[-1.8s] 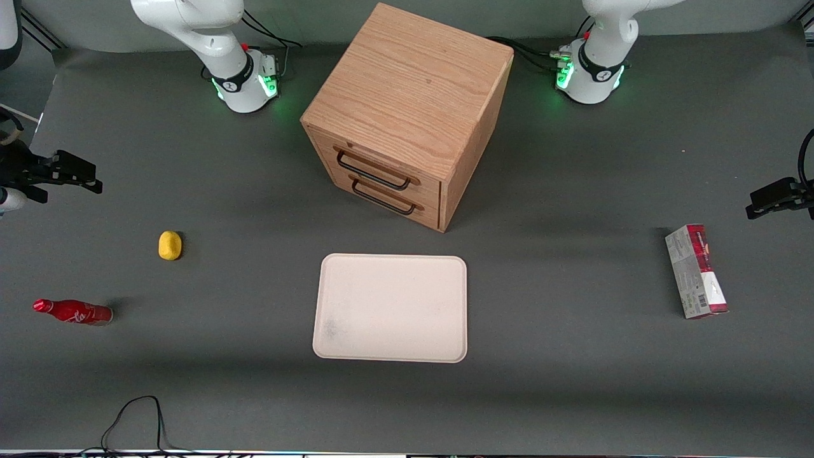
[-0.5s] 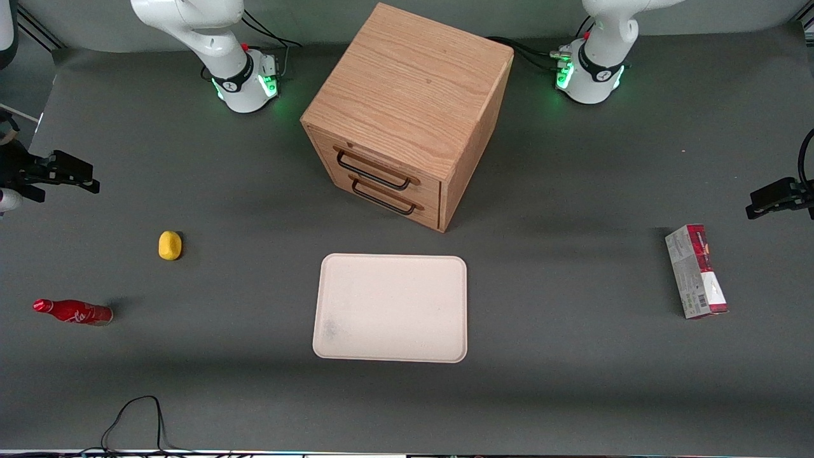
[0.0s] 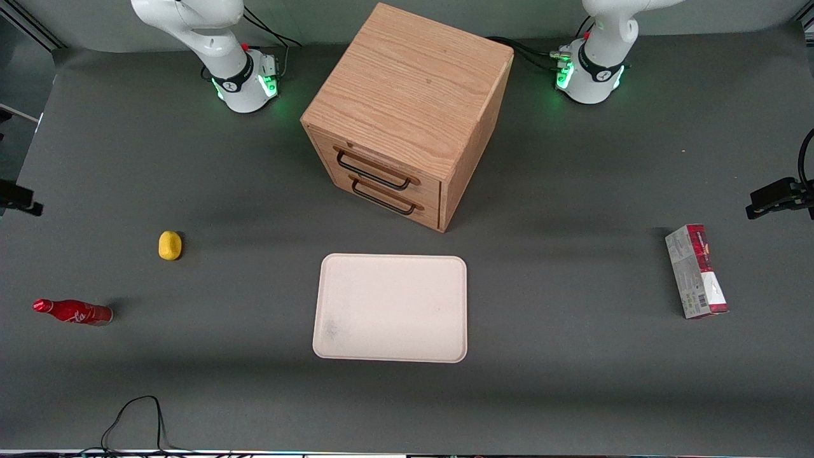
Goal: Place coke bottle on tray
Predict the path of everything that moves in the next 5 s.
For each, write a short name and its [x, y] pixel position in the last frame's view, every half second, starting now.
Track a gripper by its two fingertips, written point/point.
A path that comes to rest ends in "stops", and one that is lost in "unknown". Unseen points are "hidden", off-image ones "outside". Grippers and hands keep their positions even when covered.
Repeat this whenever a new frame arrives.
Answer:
red coke bottle: [76, 312] [76, 312] [76, 312] [76, 312] [76, 312] [76, 312] [76, 312] [77, 312] [70, 309] [34, 288] [4, 250]
gripper: outside/[42, 211] outside outside outside/[9, 287] [0, 305]/[41, 298] [20, 309]/[59, 303] [36, 314]/[73, 307] [52, 315]/[70, 311] [47, 315]/[62, 312] outside/[9, 287] outside

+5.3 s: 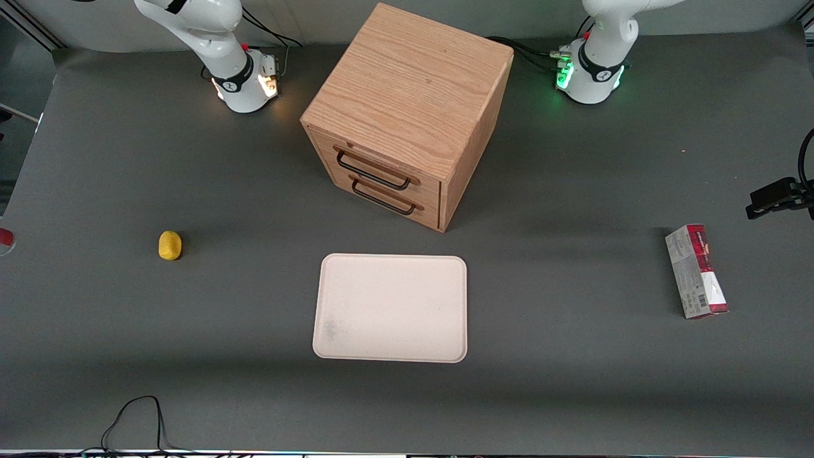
red coke bottle: [1, 238] [71, 252] [162, 251] [253, 250] [305, 275] [319, 301] [329, 316] stops
gripper: outside [39, 252]/[60, 240] [206, 239]/[226, 230] [285, 232]/[304, 227] [290, 272]/[309, 268] [305, 310]/[321, 307] [313, 319]/[328, 315] [318, 323]/[332, 319] [308, 324]/[339, 317] [284, 297]/[327, 287] [245, 245]/[296, 231]

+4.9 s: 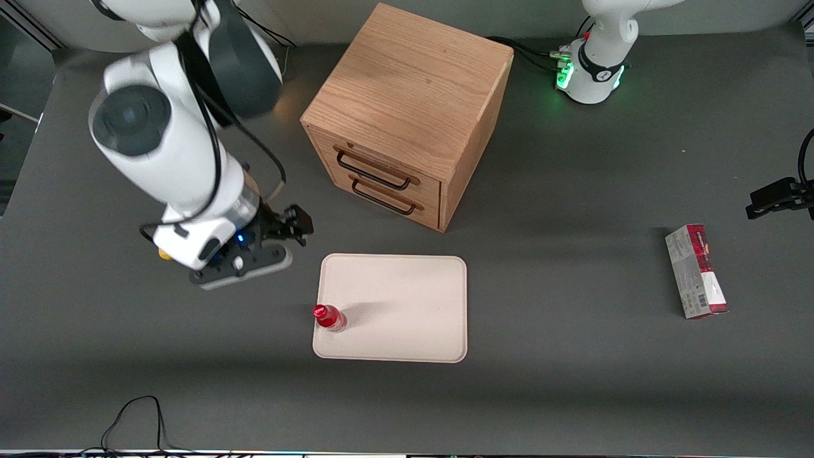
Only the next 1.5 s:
gripper: [251, 254]/[301, 241] [193, 215]/[247, 203] [109, 192]/[158, 188] [86, 189]/[131, 189]

